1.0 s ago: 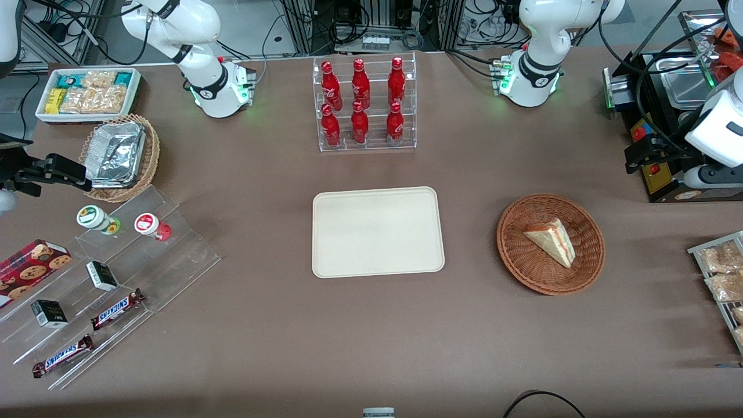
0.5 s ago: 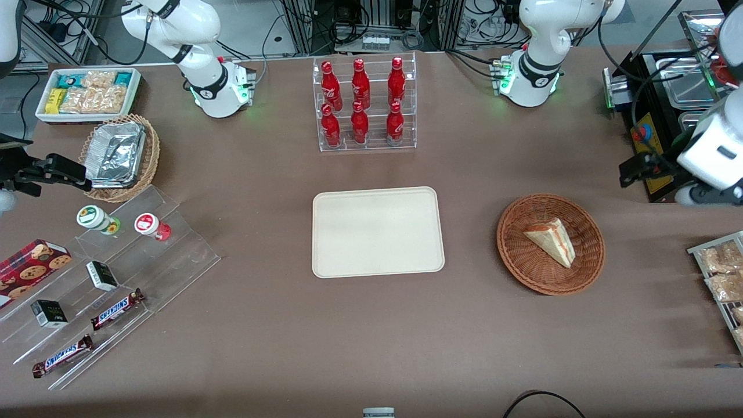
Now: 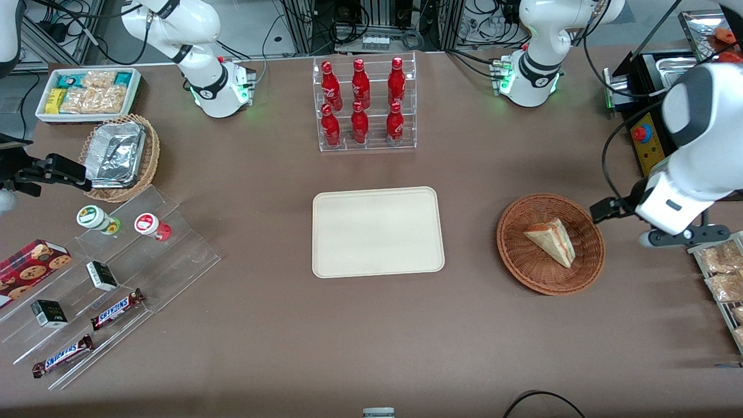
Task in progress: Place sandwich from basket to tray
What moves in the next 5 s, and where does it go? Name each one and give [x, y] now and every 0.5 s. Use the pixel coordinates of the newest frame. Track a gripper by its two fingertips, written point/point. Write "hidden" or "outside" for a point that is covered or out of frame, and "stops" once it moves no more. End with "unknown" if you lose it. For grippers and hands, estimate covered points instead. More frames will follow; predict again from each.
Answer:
triangular sandwich: [553, 242] [553, 242] [553, 242] [553, 242] [553, 242] [553, 242] [553, 243] [554, 243] [527, 244] [469, 239] [413, 235]
gripper: [596, 220]/[638, 215] [566, 240]/[596, 226] [552, 234]/[579, 219] [550, 239]/[574, 222] [544, 239]/[568, 222] [542, 237]/[565, 221] [548, 235]/[556, 229] [553, 231]/[557, 228] [533, 229]/[538, 227] [456, 219]/[462, 218] [408, 219]/[414, 219]

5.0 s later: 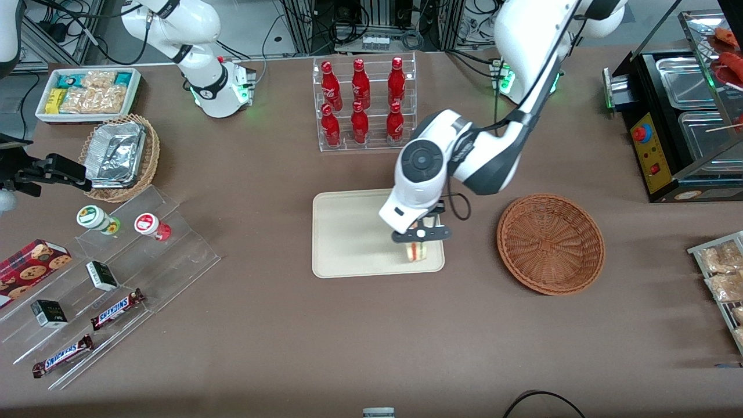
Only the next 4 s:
triangular sandwich: [416, 236] [392, 232] [382, 230] stops
gripper: [411, 219]/[416, 218] [388, 214]/[393, 214] [379, 216]/[384, 216] [372, 215]/[381, 215] [361, 219]/[392, 217] [404, 218]/[442, 210] [481, 206]/[523, 195] [573, 175]/[621, 170] [617, 157]/[667, 155]

